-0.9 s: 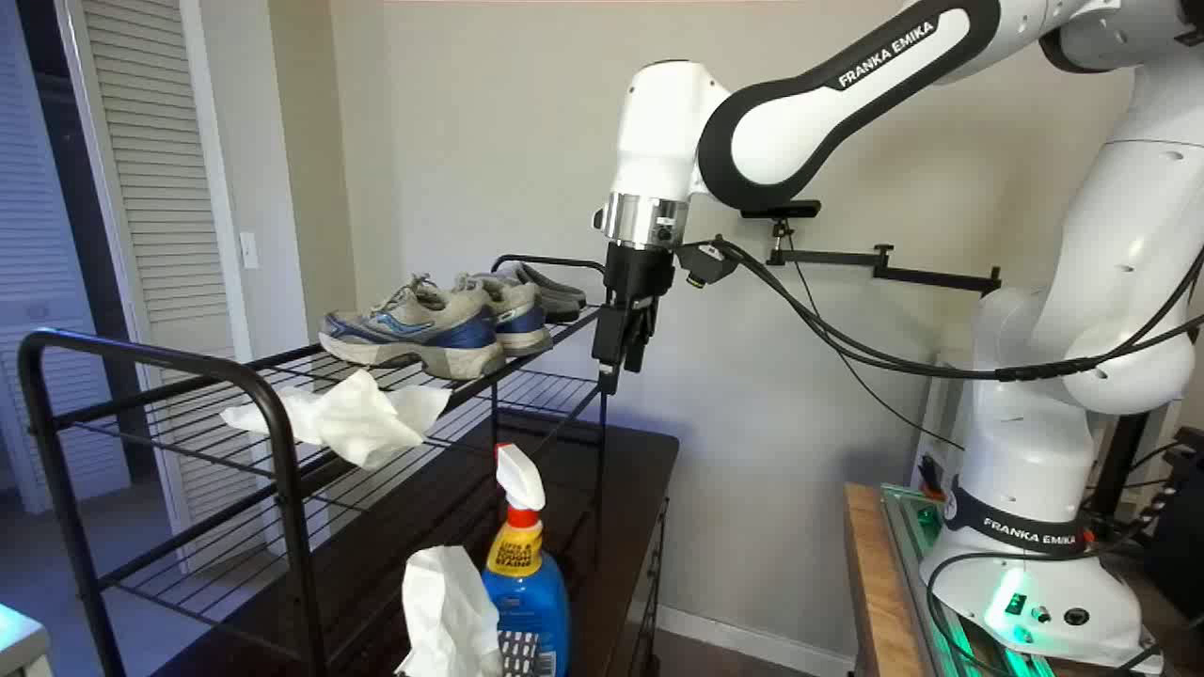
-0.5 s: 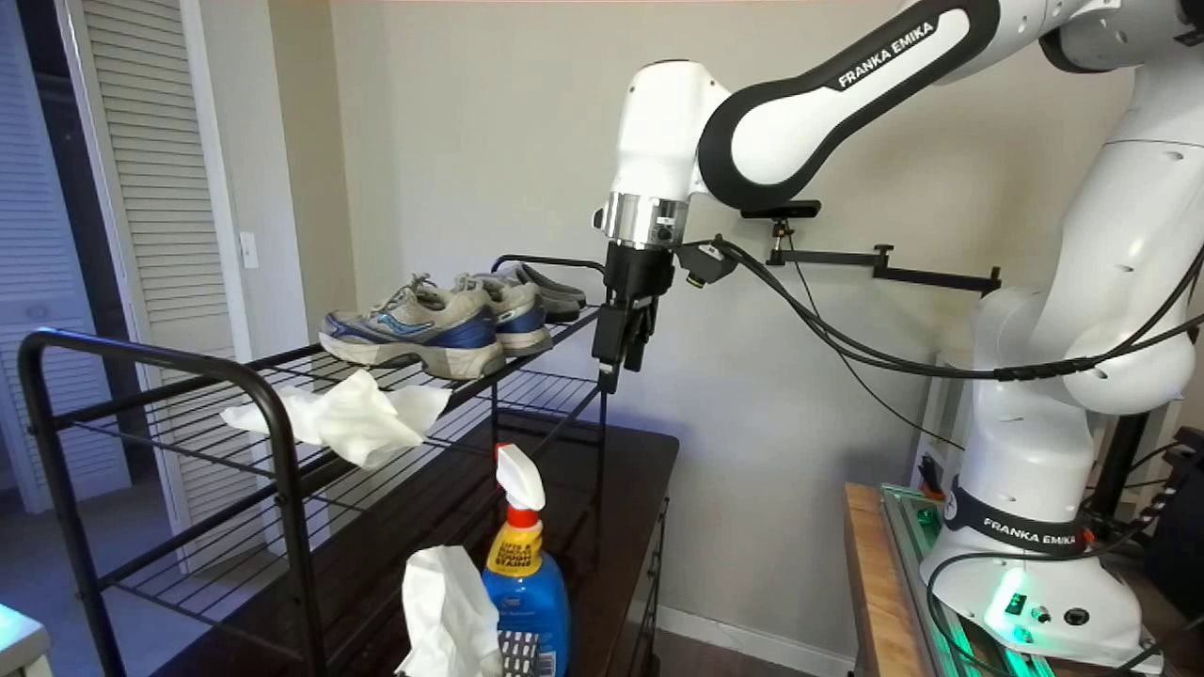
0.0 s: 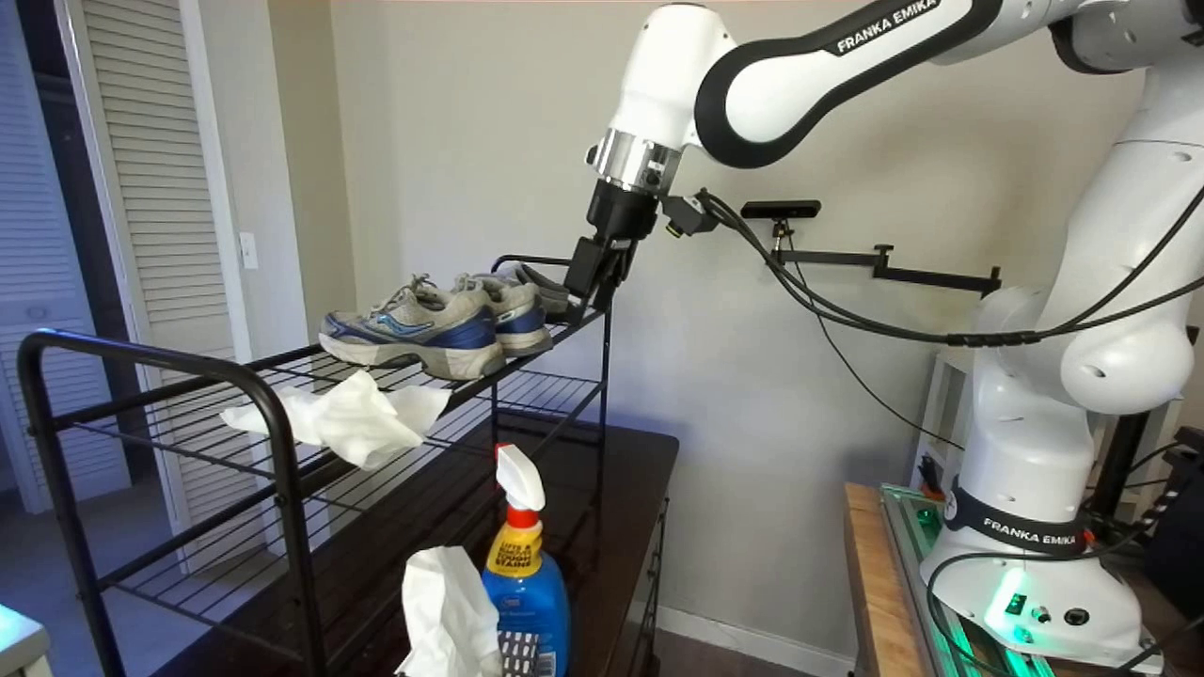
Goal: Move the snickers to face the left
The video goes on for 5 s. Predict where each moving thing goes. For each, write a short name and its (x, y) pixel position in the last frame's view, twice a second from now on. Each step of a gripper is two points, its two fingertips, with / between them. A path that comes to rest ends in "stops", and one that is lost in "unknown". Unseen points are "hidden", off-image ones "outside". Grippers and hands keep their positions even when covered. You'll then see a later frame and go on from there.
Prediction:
grey and blue sneaker: (418, 335) (418, 335) (418, 335) (418, 335) (418, 335) (417, 331) (416, 328) (417, 300) (432, 248) (445, 255) (425, 260)
grey and blue sneaker: (470, 318) (470, 318) (470, 318) (470, 318) (470, 318) (468, 316) (466, 314) (463, 286) (465, 232) (460, 234) (417, 238)
gripper: (597, 309)/(571, 321) (533, 256)/(499, 263) (500, 262)/(452, 272) (499, 282)/(449, 299) (488, 300)/(442, 317) (480, 309)/(452, 321) (470, 312)/(458, 316) (467, 280)/(459, 284) (484, 214)/(481, 219) (488, 218)/(486, 223) (462, 226)/(465, 232)

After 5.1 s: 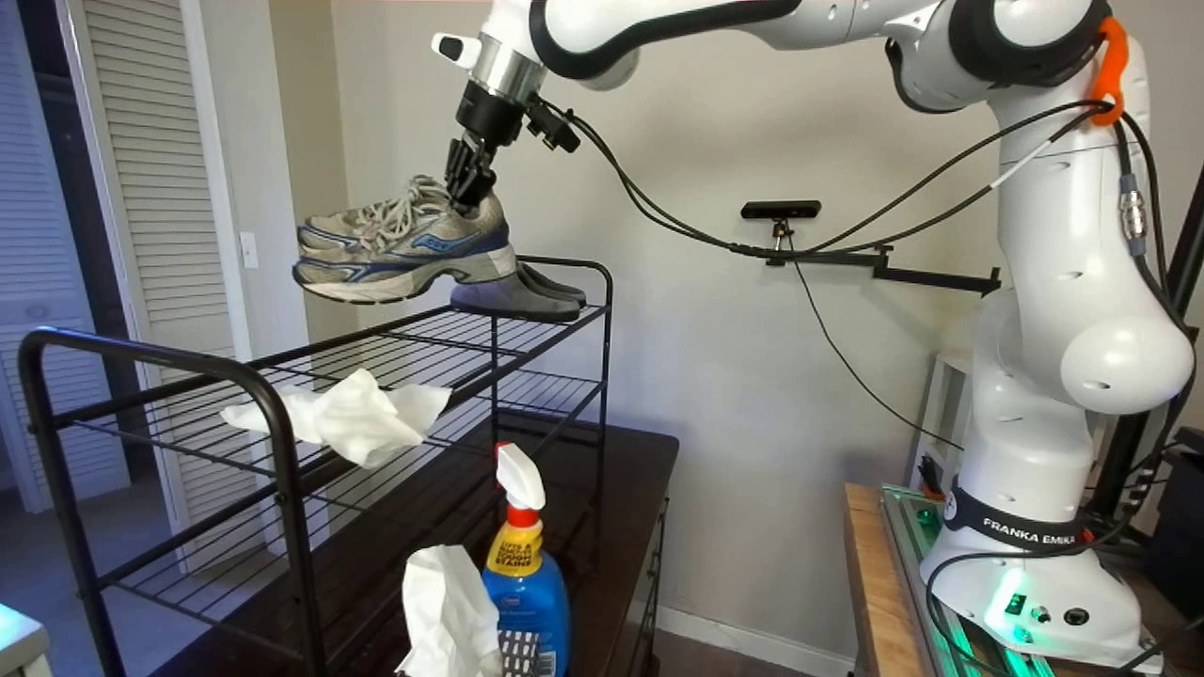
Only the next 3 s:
grey and blue sneaker: (414, 256) (377, 242) (396, 271) (443, 309) (439, 330) stops
grey and blue sneaker: (399, 233) (364, 224) (365, 252) (385, 293) (372, 313) stops
gripper: (447, 217)/(450, 223) (418, 212)/(420, 216) (421, 237)/(427, 242) (451, 267)/(462, 271) (434, 287)/(444, 291) (429, 282)/(451, 292) (409, 227)/(444, 250)

